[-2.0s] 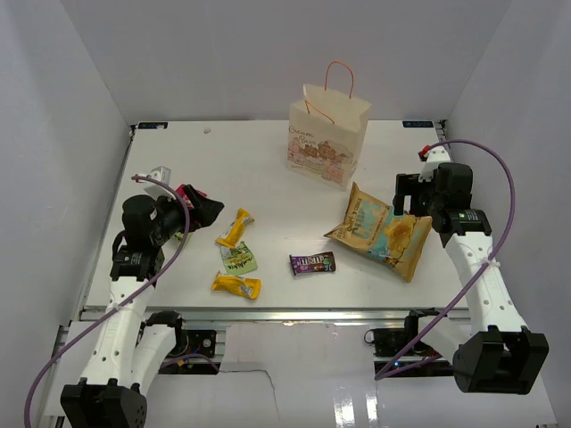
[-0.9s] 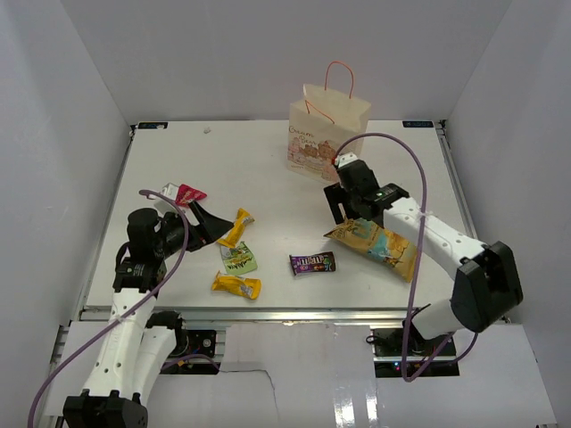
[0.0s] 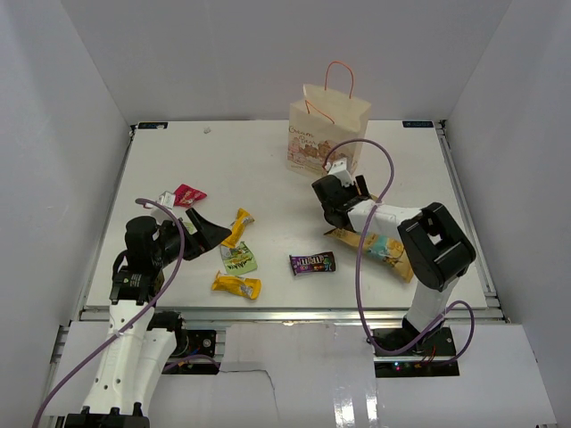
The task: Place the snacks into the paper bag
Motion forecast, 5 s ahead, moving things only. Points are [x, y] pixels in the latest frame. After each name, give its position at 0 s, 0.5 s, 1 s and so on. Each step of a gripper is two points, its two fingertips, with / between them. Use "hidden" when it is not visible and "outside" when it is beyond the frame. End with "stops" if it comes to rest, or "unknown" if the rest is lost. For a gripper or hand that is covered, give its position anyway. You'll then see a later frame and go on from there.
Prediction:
tan and teal chip bag: [380, 235] [380, 234] [388, 191] [381, 95] [360, 62] [345, 61] [337, 116] [334, 140] stops
robot's left gripper: [212, 239]/[230, 231] [212, 240]/[230, 232] [212, 240]/[230, 231] [211, 237]/[230, 230] [211, 237]/[230, 230] [211, 234]/[230, 226] [211, 233]/[230, 226] [210, 232]/[229, 223] [225, 233]/[248, 229] [228, 221]/[243, 223] [241, 220]/[242, 220]
robot's right gripper: [352, 203]/[371, 198] [363, 204]/[363, 204] [371, 165]/[371, 165] [376, 72]/[376, 71] [357, 32]/[357, 32] [341, 28]/[341, 28] [334, 67]/[335, 65] [339, 74]/[352, 57] [359, 231]/[367, 206] [360, 258]/[367, 232] [358, 258]/[365, 233]

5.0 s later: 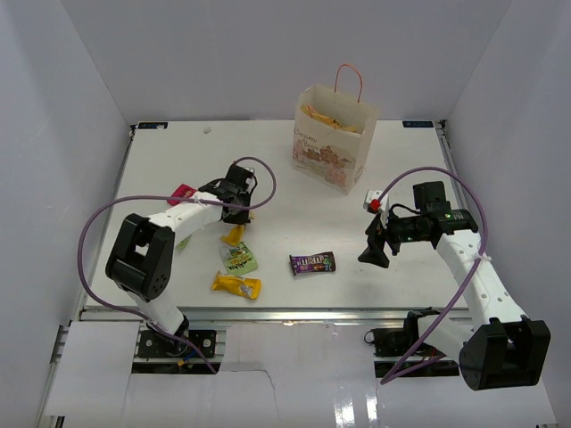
yellow snack bar: [237, 227] [273, 136] [319, 92] [338, 89] [335, 106] [333, 113] stops
purple candy packet: [312, 263] [312, 263] [312, 263] [312, 263] [312, 263] [312, 262] [311, 260] [315, 237] [329, 157] [345, 96] [341, 116]
robot's left gripper: [240, 221]/[241, 221] [272, 143]/[273, 143] [325, 41]/[326, 42] [335, 83]/[340, 83] [324, 75]/[343, 76] [222, 146]/[249, 148] [209, 255]/[224, 241] [210, 279]/[220, 262] [212, 291]/[222, 274] [217, 291]/[226, 273] [219, 292]/[229, 275]
robot's right gripper: [358, 258]/[365, 233] [358, 260]/[365, 235] [357, 260]/[364, 237] [357, 266]/[364, 243] [349, 265]/[353, 240] [319, 271]/[318, 246] [311, 271]/[309, 255] [311, 260]/[311, 258] [331, 134]/[332, 133] [344, 101]/[345, 100] [347, 112]/[363, 98]

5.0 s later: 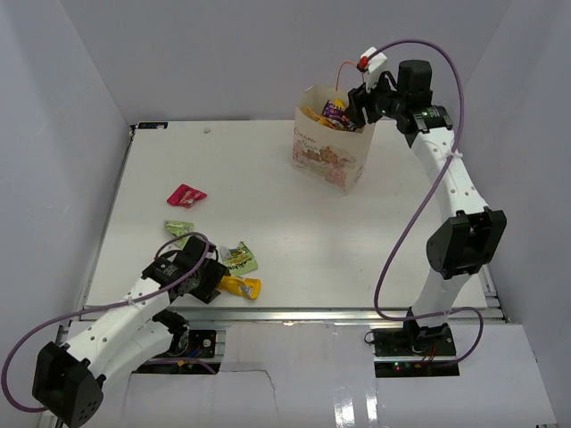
yellow snack bar: [236, 285] [241, 284] [247, 250] [278, 105] [310, 68] [315, 80] [317, 105] stops
green snack pouch: [238, 259] [239, 259] [240, 257] [240, 257] [240, 257] [240, 257] [240, 257] [240, 256] [244, 253] [240, 247] [257, 246]
robot's left gripper: [219, 292]/[229, 275] [224, 290]/[232, 277] [235, 256]/[237, 253] [269, 85]/[274, 85] [310, 56]/[315, 58] [303, 64]/[323, 74] [266, 85]/[295, 95] [196, 227]/[220, 218] [186, 261]/[204, 243] stops
robot's right gripper: [346, 112]/[362, 98] [361, 186]/[375, 170] [362, 218]/[375, 201] [362, 233]/[374, 217] [361, 241]/[373, 225] [363, 241]/[376, 225] [339, 243]/[345, 224] [254, 246]/[264, 232] [236, 257]/[251, 244] [243, 245]/[249, 240] [261, 243]/[261, 242]

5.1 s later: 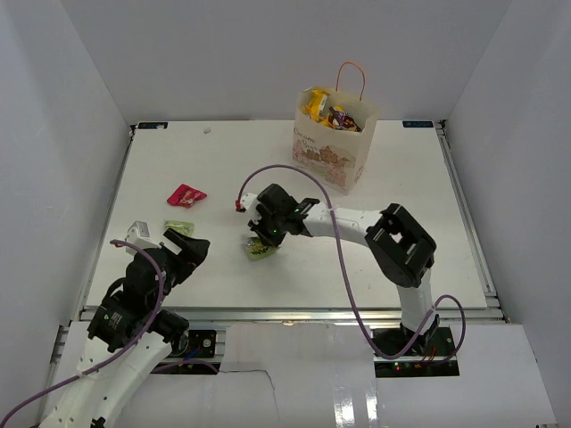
green snack pouch: [259, 246] [270, 199] [336, 71] [347, 115] [356, 123] [359, 130] stops
small light green packet: [179, 235] [179, 235] [179, 235] [179, 235] hidden [179, 235] [179, 234] [180, 227] [230, 137] [306, 69] [326, 106]
robot's left gripper: [188, 258]/[207, 241] [193, 254]/[212, 237] [195, 251]/[214, 234] [198, 250]/[217, 234] [200, 249]/[222, 232] [175, 233]/[195, 212] [169, 239]/[189, 223] [174, 228]/[177, 226] [223, 139]/[226, 137] [301, 71]/[303, 70] [314, 98]/[324, 94]
robot's right gripper: [264, 242]/[264, 241] [273, 193]/[273, 193] [344, 66]/[344, 66] [353, 117]/[354, 117] [355, 119]/[369, 108] [367, 167]/[383, 149] [359, 232]/[371, 217] [359, 235]/[371, 219] [362, 236]/[374, 221] [363, 239]/[376, 224] [365, 239]/[378, 225]

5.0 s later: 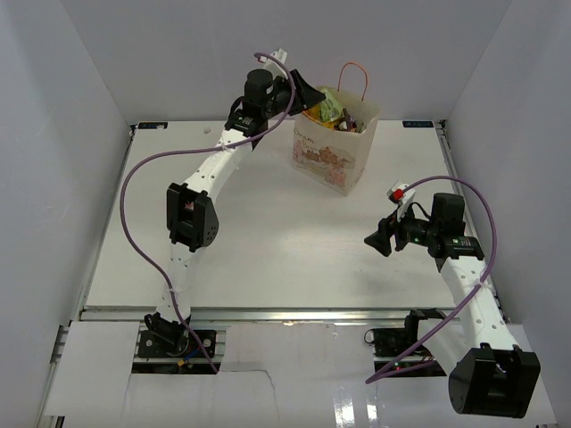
red snack packet: [186, 196] [186, 196] [186, 196] [187, 197] [189, 197] [215, 196] [271, 217] [284, 222] [294, 216] [325, 142] [354, 100]
robot's left gripper: [314, 98]/[323, 94] [268, 103]/[284, 97] [178, 195]/[189, 180] [184, 204]/[190, 188] [187, 209]/[191, 200] [209, 206]/[212, 202] [273, 226]/[276, 226] [285, 230]/[288, 230] [280, 224]/[290, 225] [263, 219]/[277, 224] [255, 227]/[271, 230]
robot's right gripper: [365, 239]/[378, 225] [364, 239]/[378, 225] [364, 239]/[378, 226] [365, 239]/[379, 226] [366, 238]/[379, 225] [357, 229]/[361, 205] [297, 215]/[310, 202] [284, 213]/[292, 209] [294, 209]/[294, 209] [340, 97]/[340, 96] [355, 89]/[355, 89]

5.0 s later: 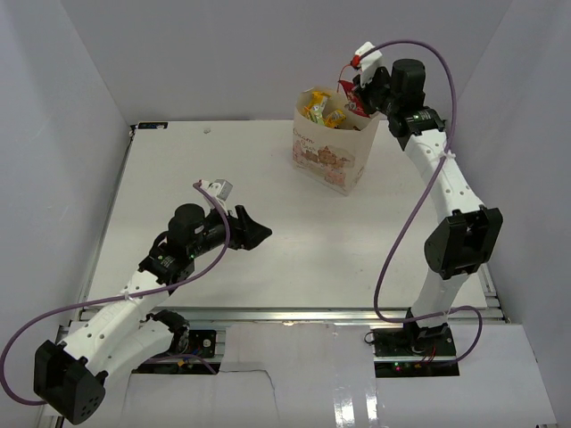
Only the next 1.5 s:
red snack packet: [355, 98] [359, 116] stops
robot's left gripper: [255, 226]/[271, 230] [248, 226]/[269, 229] [229, 212]/[254, 215] [217, 206]/[245, 209]
robot's right gripper: [355, 91]/[355, 91] [346, 116]/[365, 97] [382, 178]/[410, 169] [414, 206]/[447, 207]

